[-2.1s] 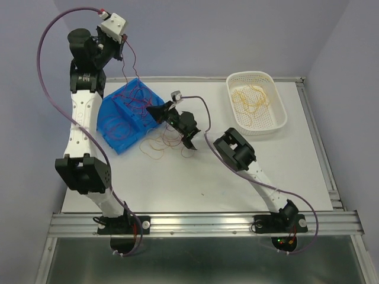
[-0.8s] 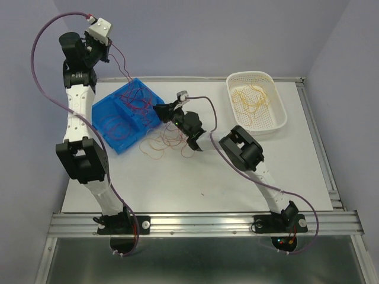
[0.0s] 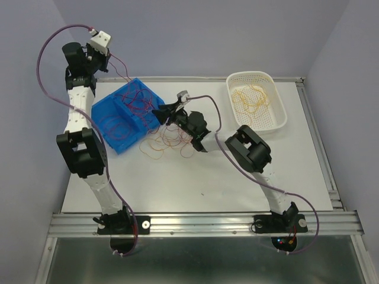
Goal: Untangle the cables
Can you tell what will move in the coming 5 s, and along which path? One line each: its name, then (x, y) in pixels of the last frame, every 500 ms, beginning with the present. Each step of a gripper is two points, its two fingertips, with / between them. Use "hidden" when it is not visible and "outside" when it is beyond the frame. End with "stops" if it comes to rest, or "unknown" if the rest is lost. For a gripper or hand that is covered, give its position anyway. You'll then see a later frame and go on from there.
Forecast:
dark red cable: (136, 101) (144, 109) (148, 114) stops
dark red cable: (174, 134) (174, 134) (174, 134) (174, 134) (174, 134) (174, 134) (174, 134) (177, 135) (194, 143) (210, 147) (213, 147)
yellow cable: (160, 144) (160, 144) (160, 144) (160, 144) (160, 144) (160, 144) (160, 144) (163, 146) (178, 156) (192, 159) (198, 156)
pinkish-red cable: (182, 140) (182, 140) (182, 140) (182, 140) (182, 140) (182, 140) (182, 140) (186, 142) (204, 156) (222, 166) (225, 167)
robot's left gripper: (110, 54)/(110, 54) (125, 88)/(125, 88) (138, 104)/(138, 104) (135, 101)/(139, 105) (129, 91)/(136, 100) (133, 91)/(140, 102) (142, 115)/(146, 126) (140, 105)/(144, 117) (140, 106)/(143, 118) (151, 121)/(150, 132) (152, 129)/(148, 137)
robot's right gripper: (152, 110)/(158, 106) (157, 111)/(164, 106) (159, 109)/(166, 104) (166, 112)/(173, 108) (165, 108)/(172, 104) (171, 116)/(178, 111) (170, 129)/(176, 124) (162, 140)/(170, 134) (181, 148)/(181, 148) (207, 153)/(207, 153) (209, 151)/(209, 151)

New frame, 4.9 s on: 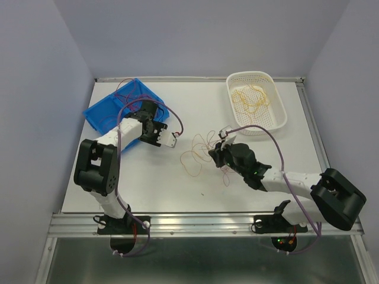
dark red cable: (147, 115) (147, 115) (147, 115) (144, 106) stops
dark red cable: (213, 147) (214, 147) (214, 147) (214, 147) (214, 148) (212, 151) (204, 161) (203, 165) (203, 165) (204, 161) (203, 162)
yellow cable: (198, 156) (199, 156) (199, 156) (199, 156) (199, 156) (198, 159) (186, 165) stops
pinkish-red cable: (225, 167) (227, 167) (227, 167) (227, 167) (227, 168) (226, 170) (215, 171) stops
robot's left gripper: (152, 129)/(148, 138) (151, 132)/(149, 136) (152, 134)/(152, 134) (144, 116)/(144, 116) (144, 115)/(144, 116) (144, 98)/(143, 108) (166, 103)/(169, 124) (179, 121)/(182, 139) (177, 133)/(181, 150) (179, 140)/(182, 157) (179, 151)/(181, 159)
robot's right gripper: (209, 151)/(209, 151) (211, 151)/(211, 151) (211, 151)/(211, 151) (211, 151)/(211, 151) (211, 152)/(211, 152) (208, 156)/(208, 156) (193, 158)/(198, 152) (190, 152)/(197, 146) (190, 148)/(192, 147) (191, 140)/(198, 137) (195, 153)/(201, 151)

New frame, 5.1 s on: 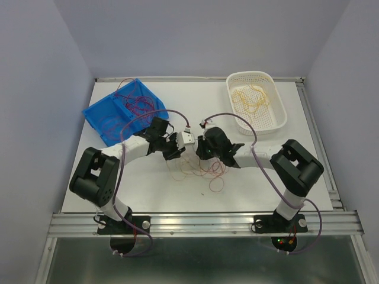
dark red cable: (203, 162) (205, 134) (201, 121) (198, 112) (189, 126) (180, 140) (171, 155) (176, 158) (180, 178) (185, 189) (185, 189)
yellow cable: (185, 166) (181, 144) (138, 122) (100, 97) (110, 102) (123, 111) (135, 119) (129, 114) (120, 105) (141, 116) (145, 116)
pinkish-red cable: (214, 172) (207, 162) (158, 154) (115, 160) (122, 168) (132, 174) (141, 180) stops
robot's left gripper: (180, 153)/(180, 156) (162, 131)/(162, 131) (107, 92)/(107, 92) (60, 38)/(60, 38) (78, 39)/(78, 39) (108, 49)/(108, 49) (113, 62)/(113, 62) (101, 55)/(101, 55) (81, 41)/(81, 41) (118, 57)/(118, 57) (132, 71)/(132, 71)
robot's right gripper: (197, 152)/(198, 152) (214, 123)/(214, 123) (223, 117)/(223, 117) (220, 125)/(220, 125) (194, 159)/(194, 159) (187, 166)/(195, 153) (174, 148)/(180, 128) (174, 143)/(174, 143) (186, 174)/(190, 165) (183, 150)/(190, 128) (178, 123)/(188, 98)

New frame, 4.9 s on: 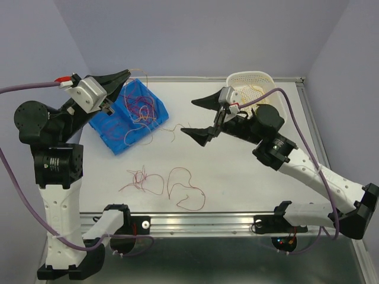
yellow cable: (144, 115) (150, 123) (153, 126) (161, 129) (170, 131) (174, 132) (181, 125) (208, 102) (227, 91) (224, 95) (224, 97)
robot's left gripper: (131, 70)/(131, 70) (139, 77)/(139, 77) (141, 78)/(141, 78) (146, 78)/(146, 78) (154, 78)/(154, 78) (157, 78)/(157, 78) (156, 73)/(156, 74) (177, 51)/(191, 69) (179, 53)/(193, 71) (177, 77)/(189, 93) (196, 76)/(207, 90)
robot's right gripper: (180, 126)/(191, 101) (150, 115)/(156, 91) (149, 131)/(149, 109) (163, 149)/(157, 125) (157, 148)/(154, 126) (155, 134)/(156, 120) (160, 123)/(160, 123) (211, 74)/(211, 74) (250, 47)/(250, 47) (245, 74)/(254, 76) (256, 87)/(268, 90)

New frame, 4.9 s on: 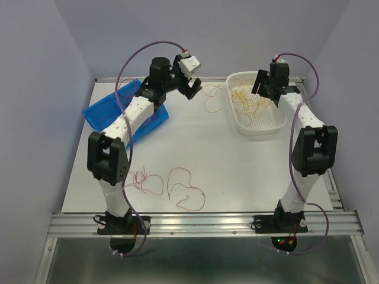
dark red cable: (185, 189) (185, 189) (185, 189) (185, 189) (185, 189) (185, 189) (185, 189) (185, 189) (185, 189) (185, 190) (176, 170)
yellow cable: (224, 97) (224, 97) (224, 97) (227, 95) (233, 94) (243, 95) (248, 99) stops
robot's left gripper: (191, 72)/(202, 87) (202, 92)/(212, 104) (203, 99)/(208, 105) (206, 101)/(206, 101) (210, 48)/(210, 48) (231, 60)/(231, 60) (237, 77)/(244, 91) (195, 62)/(207, 78) (145, 116)/(158, 133) (144, 128)/(156, 145) (131, 117)/(147, 131)
robot's right gripper: (254, 89)/(267, 92) (256, 87)/(269, 90) (255, 85)/(268, 88) (253, 86)/(265, 89) (256, 85)/(268, 89) (273, 84)/(286, 89) (279, 83)/(293, 90) (233, 107)/(245, 107) (186, 176)/(192, 163) (179, 187)/(181, 174) (172, 170)/(172, 170)

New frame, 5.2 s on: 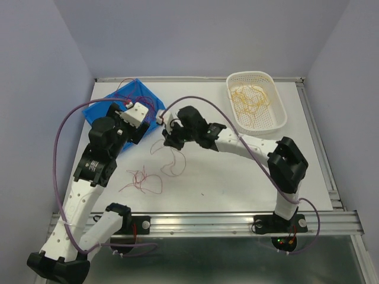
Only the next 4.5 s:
dark red cable: (170, 157) (152, 116) (146, 111) stops
pinkish-red cable: (142, 180) (142, 180) (142, 180) (142, 180) (142, 180) (142, 180) (142, 180) (141, 178) (156, 163) (161, 153)
robot's left gripper: (121, 112)/(140, 123) (103, 111)/(124, 117) (98, 111)/(120, 117) (103, 111)/(124, 117) (103, 111)/(123, 118) (118, 117)/(136, 129) (116, 119)/(135, 131) (113, 119)/(132, 130) (133, 121)/(148, 136) (148, 134)/(155, 152)
robot's right gripper: (164, 145)/(164, 145) (139, 87)/(139, 87) (151, 98)/(151, 98) (147, 100)/(149, 99) (140, 103)/(149, 92) (154, 156)/(160, 142) (143, 176)/(148, 161) (142, 174)/(142, 173) (157, 152)/(157, 152) (164, 142)/(164, 142)

